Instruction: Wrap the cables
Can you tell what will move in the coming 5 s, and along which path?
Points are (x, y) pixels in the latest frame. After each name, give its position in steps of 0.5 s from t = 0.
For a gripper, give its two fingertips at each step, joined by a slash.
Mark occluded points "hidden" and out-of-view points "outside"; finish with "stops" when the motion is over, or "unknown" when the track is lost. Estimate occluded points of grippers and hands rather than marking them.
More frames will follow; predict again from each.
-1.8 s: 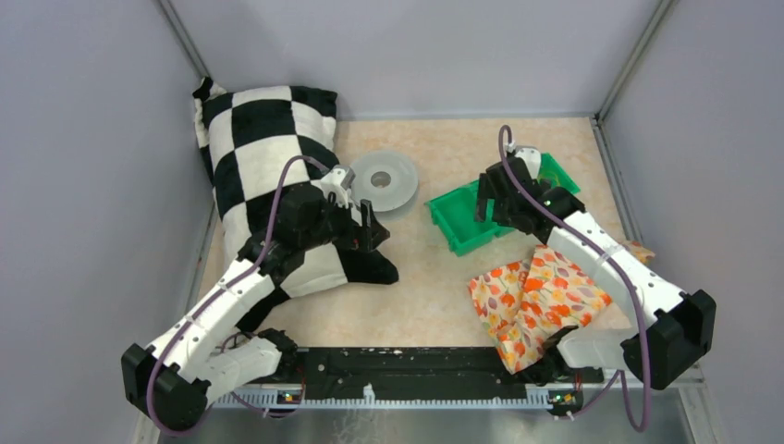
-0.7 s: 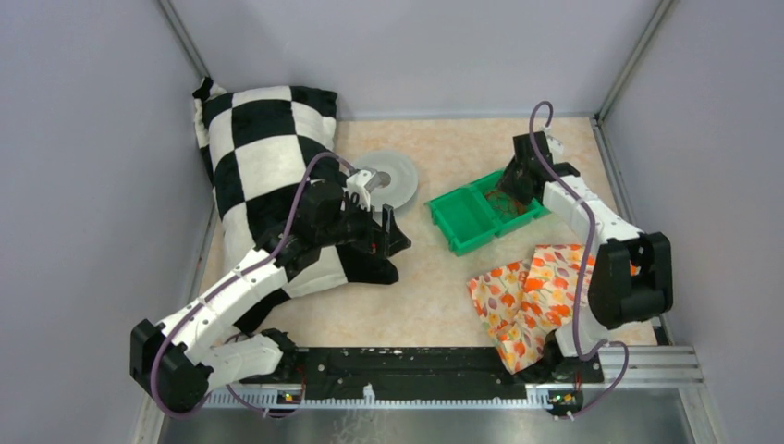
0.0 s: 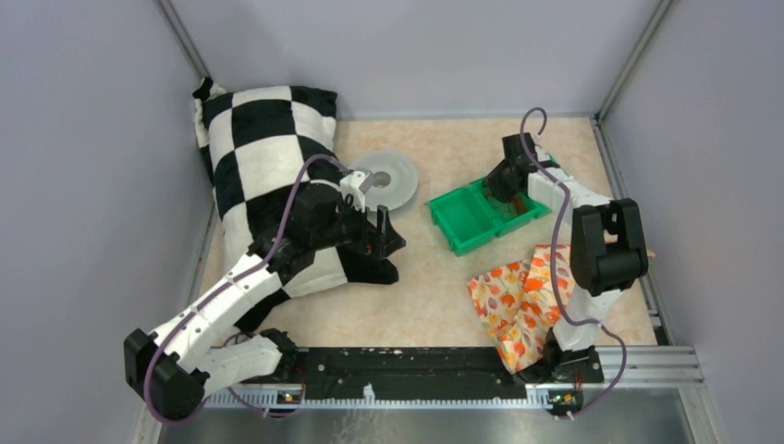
thin red wire: (503, 202) (503, 202) (503, 194) (503, 197) (503, 199) (503, 200) (504, 196) (505, 188) (509, 195) (508, 143) (494, 132)
robot's left gripper: (378, 231)/(404, 242) (378, 231)/(404, 242) (378, 230)/(404, 241) (377, 232)/(403, 243) (377, 232)/(403, 243) (377, 234)/(403, 244) (378, 236)/(404, 246) (383, 230)/(409, 240) (383, 202)/(411, 213) (409, 179)/(431, 201) (444, 158)/(465, 184)
robot's right gripper: (486, 187)/(493, 194) (486, 189)/(488, 192) (505, 166)/(505, 166) (502, 176)/(507, 180) (502, 183)/(509, 188) (492, 182)/(502, 191) (498, 181)/(499, 181) (511, 163)/(511, 164) (512, 181)/(513, 181) (510, 97)/(510, 97) (481, 103)/(481, 103)

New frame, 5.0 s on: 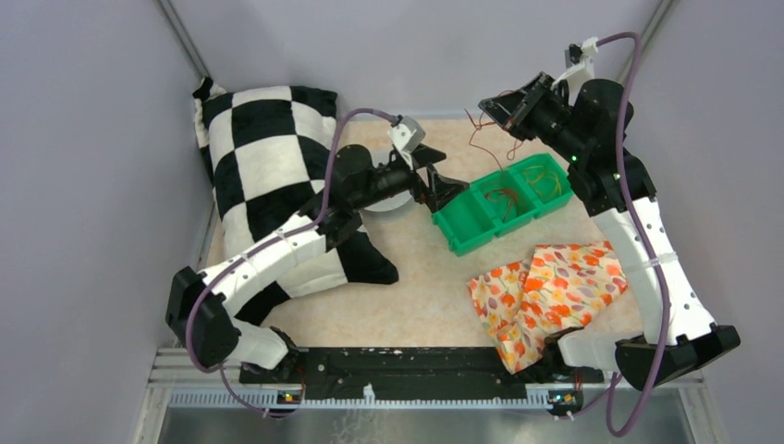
thin red wire: (492, 132) (494, 140) (488, 152) (484, 150) (495, 131) (487, 145) (471, 168) (464, 170) (459, 169) (453, 169) (447, 180)
robot's left gripper: (447, 156)/(468, 183) (470, 138)/(493, 160) (480, 146)/(480, 146) (467, 160)/(467, 160) (462, 169)/(463, 169) (424, 104)/(443, 121) (459, 129)/(471, 148) (476, 133)/(479, 138) (477, 131)/(477, 131) (469, 120)/(469, 120) (442, 100)/(442, 100)
robot's right gripper: (481, 103)/(481, 103) (479, 106)/(479, 106) (490, 118)/(490, 118) (509, 118)/(509, 118) (521, 97)/(521, 97) (487, 118)/(487, 118) (477, 137)/(477, 137) (465, 146)/(465, 146) (450, 162)/(451, 161) (427, 181)/(427, 178) (427, 232)/(422, 226)

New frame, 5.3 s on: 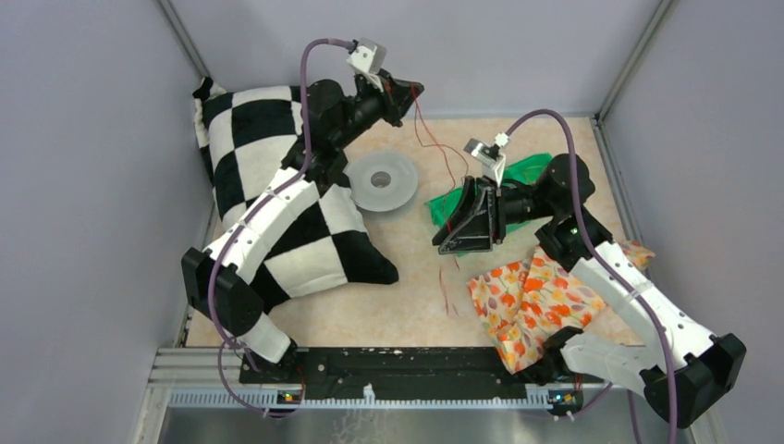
thin red wire: (445, 194) (440, 172) (483, 167) (491, 177) (482, 178) (474, 172) (474, 166) (474, 166) (467, 170) (452, 175) (440, 178)
robot's left gripper: (422, 86)/(422, 86) (421, 74)/(421, 74) (462, 119)/(462, 119) (477, 152)/(495, 164) (413, 114)/(442, 126) (419, 186)/(441, 180) (441, 187)/(452, 178) (459, 172)/(466, 166) (457, 165)/(457, 165) (428, 154)/(428, 154) (424, 160)/(424, 160)
robot's right gripper: (437, 248)/(432, 242) (431, 238)/(431, 238) (492, 174)/(492, 174) (487, 175)/(487, 175) (489, 156)/(489, 156) (485, 144)/(485, 144) (483, 143)/(483, 143) (481, 143)/(481, 143) (479, 151)/(479, 151) (483, 165)/(493, 187) (442, 185)/(462, 184)

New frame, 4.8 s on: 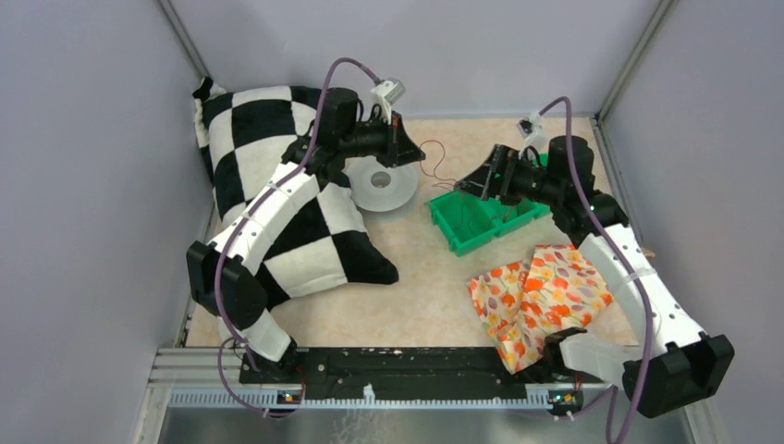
thin red wire: (441, 175) (439, 183) (440, 185) (512, 168) (504, 183) (498, 188) stops
gray plastic spool: (382, 182) (382, 182) (382, 182) (382, 182) (382, 182) (383, 182) (388, 185) (397, 191) stops
robot's left gripper: (424, 155)/(424, 155) (424, 164)/(424, 164) (424, 171)/(426, 172) (363, 148)/(385, 153) (352, 155)/(377, 156) (349, 164)/(374, 165) (370, 167)/(391, 168) (377, 165)/(398, 166) (361, 170)/(381, 167) (366, 182)/(383, 178) (376, 178)/(386, 173)
robot's right gripper: (456, 185)/(476, 188) (435, 170)/(453, 170) (438, 160)/(438, 160) (531, 151)/(531, 151) (521, 164)/(522, 164) (516, 170)/(516, 170) stops

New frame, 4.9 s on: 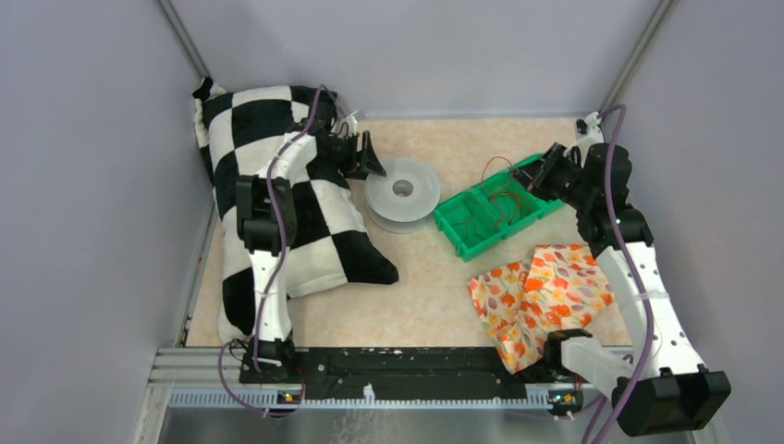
thin red wire: (496, 189) (495, 190) (494, 190) (494, 190) (492, 192) (487, 193) (459, 193) (441, 190) (435, 187) (433, 186) (428, 185)
gray plastic spool: (402, 194) (402, 181) (392, 152) (390, 173) (394, 188) (394, 195) stops
robot's left gripper: (374, 179)/(386, 174) (385, 173)/(385, 173) (375, 133)/(375, 133) (398, 170)/(398, 170) (392, 182)/(392, 182) (390, 163)/(401, 177) (395, 143)/(411, 162) (394, 172)/(411, 184) (400, 175)/(417, 182) (408, 176)/(418, 180) (404, 170)/(404, 170)
robot's right gripper: (511, 171)/(511, 171) (511, 171)/(511, 171) (510, 172)/(510, 172) (509, 173)/(509, 173) (507, 175)/(507, 175) (507, 176)/(507, 176) (469, 178)/(469, 178) (442, 175)/(442, 175) (438, 171)/(438, 171) (436, 169)/(436, 169) (429, 165)/(438, 170)

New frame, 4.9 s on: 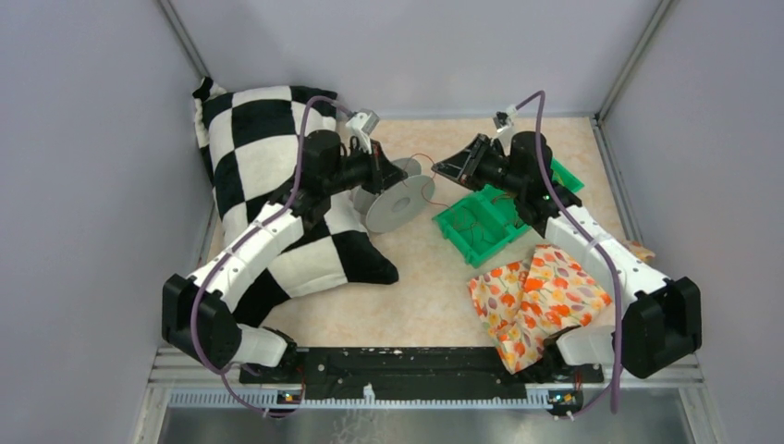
thin red wire: (430, 185) (417, 183) (413, 182) (426, 175) (443, 167) (437, 181) (434, 184) (431, 185) (428, 185) (422, 187) (410, 187)
robot's left gripper: (407, 174)/(407, 174) (388, 163)/(388, 163) (387, 161)/(387, 161) (382, 168)/(382, 168) (380, 180)/(380, 180) (376, 187)/(376, 187) (373, 187)/(373, 187) (370, 186)/(370, 186) (368, 191)/(368, 191) stops
robot's right gripper: (433, 167)/(435, 168) (428, 188)/(450, 188) (417, 222)/(437, 217) (451, 189)/(452, 189) (452, 168)/(452, 168) (440, 176)/(460, 179) (443, 156)/(465, 159) (420, 177)/(443, 186) (400, 173)/(420, 191) (398, 185)/(413, 199) (404, 182)/(407, 184)

